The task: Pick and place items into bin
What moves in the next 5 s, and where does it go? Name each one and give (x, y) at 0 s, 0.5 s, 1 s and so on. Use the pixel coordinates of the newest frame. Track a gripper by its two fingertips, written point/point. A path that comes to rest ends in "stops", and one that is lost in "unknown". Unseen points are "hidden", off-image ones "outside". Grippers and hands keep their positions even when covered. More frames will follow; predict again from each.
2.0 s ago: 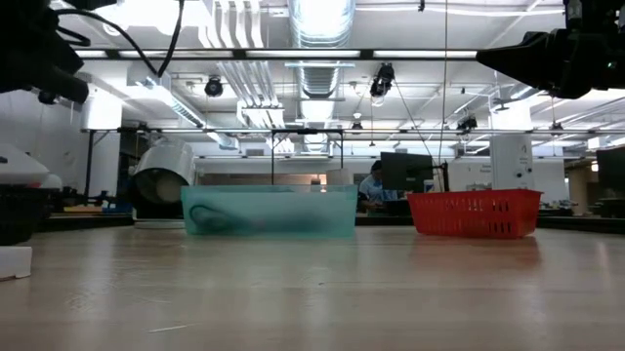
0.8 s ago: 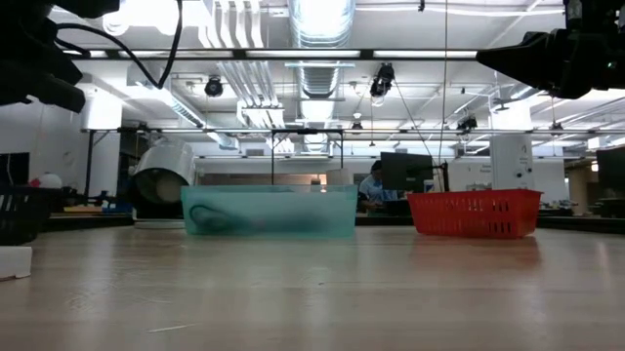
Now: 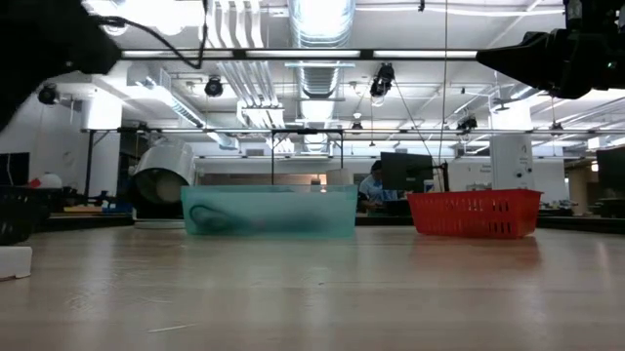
flat white box: (14, 262) (14, 262) (14, 262) (14, 262) (14, 262) (14, 262) (15, 262) (20, 261) (24, 261) (37, 235) (61, 169)
robot's left gripper: outside (24, 178)/(28, 161) outside outside outside outside outside outside outside outside (91, 142)/(91, 142)

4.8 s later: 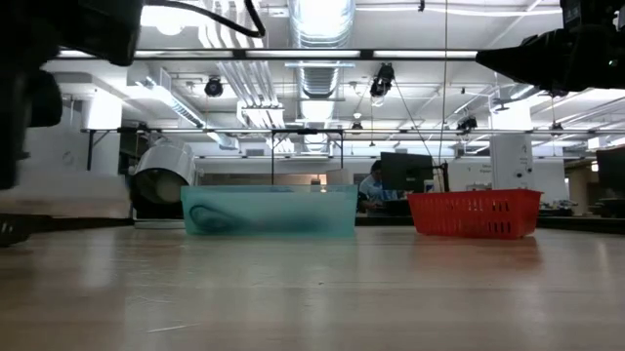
flat white box: (51, 194) (76, 131) (37, 126) (15, 133) (8, 149) (5, 164) (4, 175) hidden hidden hidden hidden
robot's left gripper: (17, 163)/(17, 163) (93, 120)/(93, 120) (30, 119)/(30, 119) outside outside outside outside outside (129, 95)/(136, 92) (251, 69)/(252, 62) (225, 55)/(223, 51)

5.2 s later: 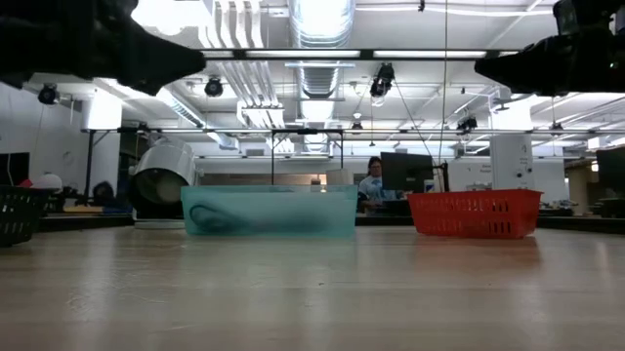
robot's left gripper: (198, 51)/(195, 47) (166, 72)/(166, 72) (150, 83)/(150, 83) (136, 86)/(136, 86) (137, 89)/(137, 89) (133, 93)/(133, 93) (133, 93)/(133, 93) (134, 91)/(134, 91) (137, 84)/(137, 84) stops
robot's right gripper: (473, 66)/(471, 67) (472, 77)/(470, 78) (476, 102)/(474, 103) (488, 95)/(488, 95) (489, 95)/(489, 95) (494, 90)/(494, 90) (504, 76)/(504, 76) stops

